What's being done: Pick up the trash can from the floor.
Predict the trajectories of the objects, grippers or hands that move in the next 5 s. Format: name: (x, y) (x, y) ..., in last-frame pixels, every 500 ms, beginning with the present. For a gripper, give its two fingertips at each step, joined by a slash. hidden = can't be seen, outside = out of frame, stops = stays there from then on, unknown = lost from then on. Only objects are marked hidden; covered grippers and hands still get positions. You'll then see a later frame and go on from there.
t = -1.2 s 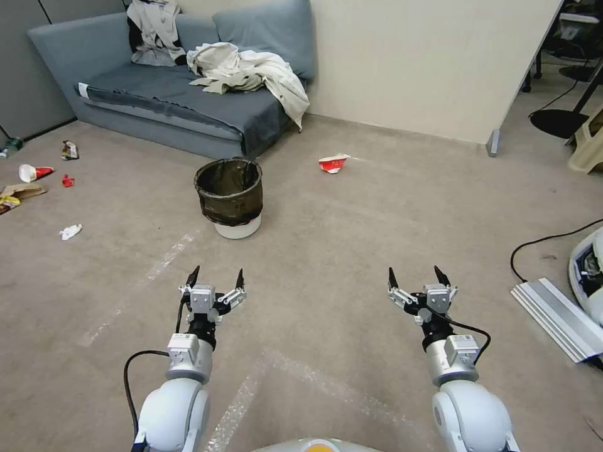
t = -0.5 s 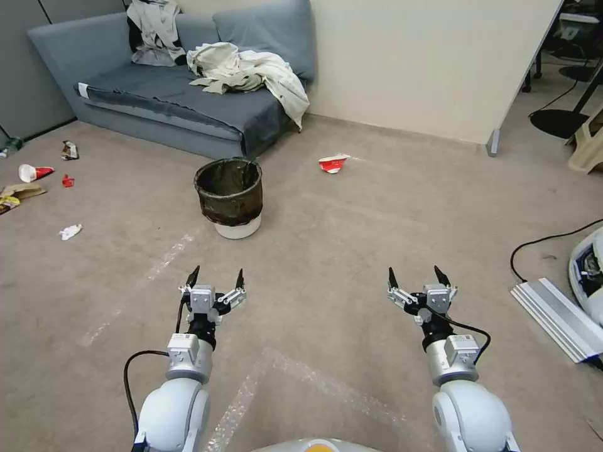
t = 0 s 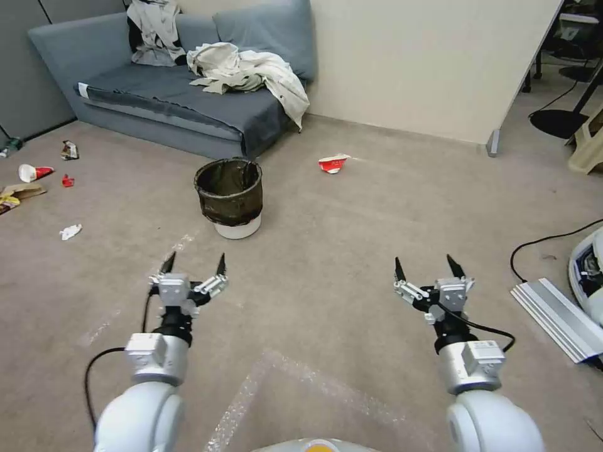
white trash can with black liner: (229, 198) (229, 198) (229, 198) (238, 197) (253, 196) (268, 195) (274, 199) (271, 210) (269, 226) (266, 245) (263, 263)
robot's left gripper: (176, 252)/(225, 253) (142, 235)/(202, 237) (138, 238)/(198, 239) (139, 237)/(200, 238) (139, 236)/(199, 238) (137, 234)/(199, 236) stops
robot's right gripper: (448, 252)/(397, 255) (489, 246)/(426, 247) stops

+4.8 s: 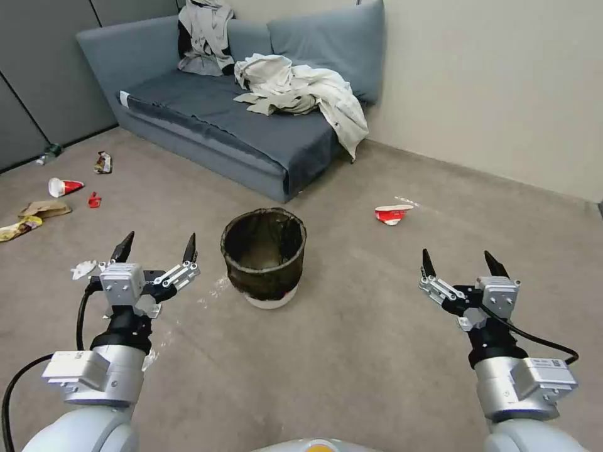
white trash can with black liner: (264, 257) (263, 271) (263, 271) (263, 271) (263, 271) (263, 271) (263, 271) (262, 271) (261, 270) (259, 271) (256, 272)
robot's left gripper: (134, 233)/(196, 234) (133, 239)/(192, 238) (147, 243)/(195, 240) (158, 249)/(200, 242) (193, 243)/(230, 240) (200, 250)/(235, 246) (204, 257)/(239, 252) (205, 263)/(237, 259) (216, 261)/(230, 260) (220, 259)/(223, 259) (217, 249)/(220, 249)
robot's right gripper: (487, 248)/(425, 247) (488, 251)/(427, 248) (471, 262)/(415, 263) (431, 270)/(382, 276) stops

